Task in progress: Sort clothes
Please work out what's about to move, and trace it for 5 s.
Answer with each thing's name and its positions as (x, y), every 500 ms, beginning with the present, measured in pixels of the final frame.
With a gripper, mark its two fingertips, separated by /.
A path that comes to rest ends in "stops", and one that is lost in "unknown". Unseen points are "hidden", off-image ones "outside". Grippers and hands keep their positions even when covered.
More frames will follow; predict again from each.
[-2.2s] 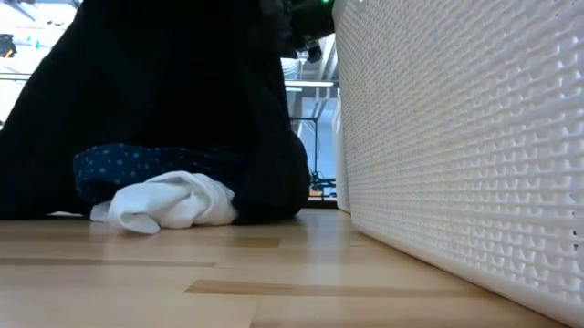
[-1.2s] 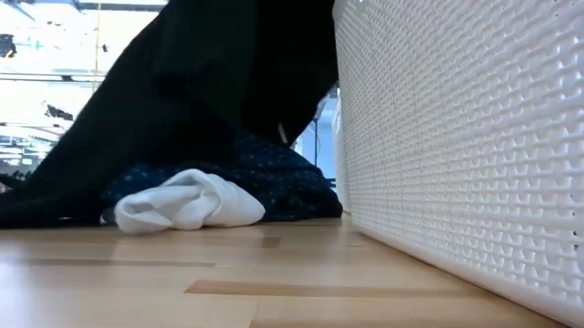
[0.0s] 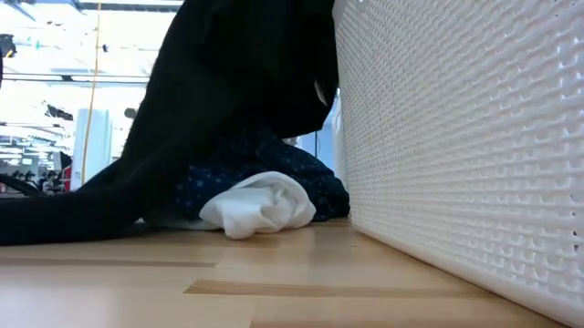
black garment: (201, 109) (209, 114) (217, 119) (220, 116) (204, 84) (188, 51) (187, 27) (177, 17) (193, 15) (255, 20) (318, 33)
crumpled white sock: (260, 204) (275, 205) (291, 206) (303, 207) stops
flat white sock: (193, 219) (202, 219) (210, 220) stops
robot's left gripper: outside (230, 8)/(242, 8) (283, 40)/(284, 23) (312, 53)/(312, 45) (285, 8)/(284, 8) outside outside outside outside outside outside

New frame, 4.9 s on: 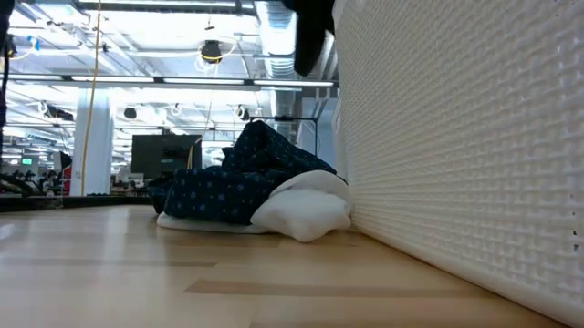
black garment: (312, 26) (333, 46) (342, 69) (345, 85) (345, 88) (345, 91) (347, 102) (349, 111) stops
robot's left gripper: outside outside outside outside (354, 1)/(354, 1) (355, 18)/(355, 17) (366, 31)/(366, 31) (380, 73)/(381, 70) (373, 38)/(375, 13) (371, 44)/(372, 20) (343, 29)/(338, 2)
robot's right gripper: outside outside outside outside outside outside outside outside/(420, 1) outside (401, 26)/(405, 31) (405, 68)/(406, 68)

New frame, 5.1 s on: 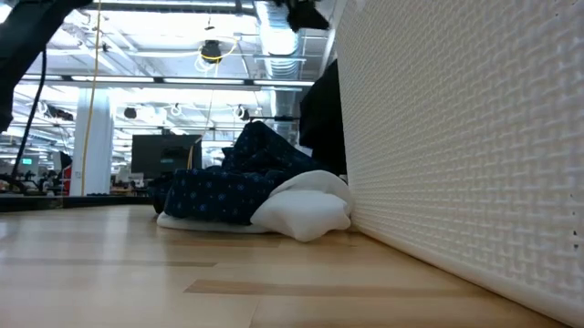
robot's left gripper: (327, 26)/outside outside outside outside (158, 9)/outside (160, 63)/(125, 61) (164, 60)/(128, 56) (165, 59)/(130, 56) (165, 59)/(130, 56) (166, 58)/(132, 53) (167, 55)/(133, 49)
robot's right gripper: (408, 65)/(409, 65) (466, 52)/(466, 52) (496, 101)/(500, 98) (476, 66)/(487, 66) (435, 23)/(433, 32) (408, 69)/(403, 68) (401, 84)/(395, 78) (392, 56)/(391, 56) (412, 1)/(412, 1) (441, 79)/(441, 79) (444, 135)/(445, 135)

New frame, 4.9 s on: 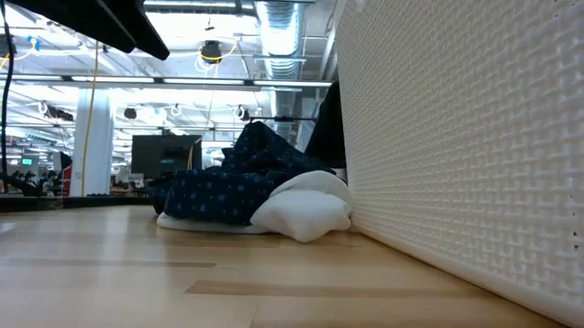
black garment: (353, 126) (353, 126) (353, 126) (353, 126) (353, 126) (353, 126) (353, 123) (347, 105) hidden hidden hidden
robot's left gripper: (167, 55)/(133, 49) (166, 56)/(131, 49) (166, 56)/(131, 49) (166, 56)/(132, 49) (166, 58)/(130, 51) (166, 71)/(127, 66) (163, 72)/(122, 64) (163, 72)/(122, 64) (164, 70)/(124, 61) (168, 69)/(131, 58) (166, 70)/(128, 58)
robot's right gripper: (446, 134)/(447, 134) (433, 92)/(437, 93) (385, 34)/(391, 43) (355, 84)/(359, 84) (348, 89)/(351, 90) (349, 80)/(351, 83) (346, 102)/(348, 101) (349, 42)/(349, 42) (424, 31)/(424, 31) (424, 103)/(426, 103) (424, 61)/(430, 64)

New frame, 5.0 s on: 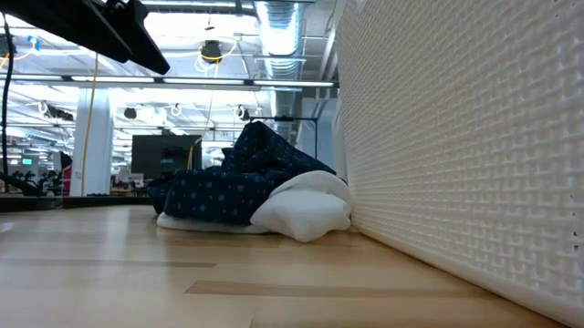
robot's left gripper: (166, 70)/(128, 58) (166, 70)/(127, 59) (166, 69)/(127, 59) (166, 70)/(127, 59) (167, 69)/(128, 59) (167, 70)/(129, 59) (165, 71)/(126, 58) (165, 71)/(124, 58) (164, 72)/(123, 61) (205, 82)/(191, 77) (241, 127)/(248, 119)
robot's right gripper: (424, 61)/(430, 64) (466, 28)/(461, 41) (471, 58)/(465, 63) (465, 70)/(461, 68) (454, 76)/(454, 76) (433, 99)/(434, 99) (428, 149)/(429, 148) (423, 162)/(424, 162) (419, 122)/(422, 123) (437, 33)/(441, 47) outside/(448, 20)

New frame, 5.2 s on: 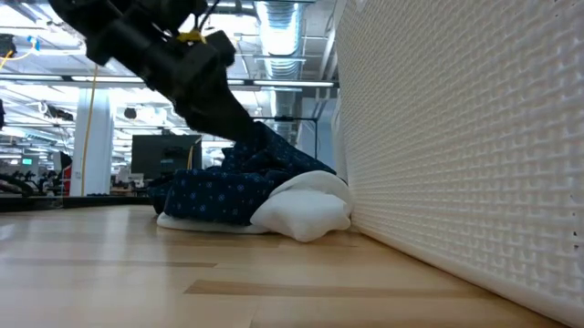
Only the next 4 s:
navy patterned garment: (246, 181) (249, 176) (244, 133) (246, 109) (258, 110) (255, 111) (264, 113) (307, 125) (319, 137)
robot's left gripper: (251, 143)/(256, 133) (276, 173)/(279, 175) (266, 48)/(266, 48) outside outside outside outside outside outside
robot's right gripper: outside/(446, 20) outside/(443, 24) outside/(444, 23) outside outside/(337, 8) (278, 39)/(279, 50) outside outside (406, 18)/(406, 18)

